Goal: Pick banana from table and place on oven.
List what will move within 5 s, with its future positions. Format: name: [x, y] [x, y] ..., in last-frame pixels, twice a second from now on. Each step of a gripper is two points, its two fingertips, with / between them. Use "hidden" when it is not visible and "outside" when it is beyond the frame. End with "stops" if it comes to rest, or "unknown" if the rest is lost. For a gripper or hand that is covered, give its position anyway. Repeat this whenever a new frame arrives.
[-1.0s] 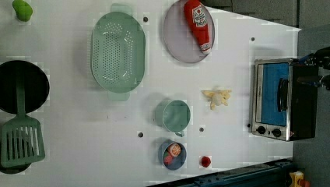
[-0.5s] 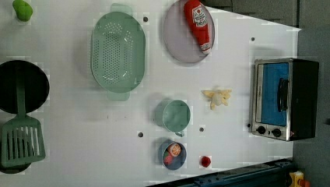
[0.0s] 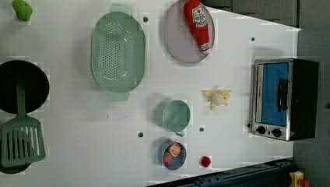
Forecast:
peeled yellow toy banana: [217, 98] [217, 98] [217, 98] [217, 98] [218, 98] [250, 92] [283, 87] [311, 84] [328, 88] [326, 105] [318, 101]
black robot gripper: outside [245, 93]/[257, 113] [233, 93]/[245, 110] [222, 94]/[232, 107] [210, 94]/[220, 104] [243, 89]/[252, 99] [275, 84]/[284, 94] outside outside [322, 102]/[328, 110] [315, 96]/[324, 106]

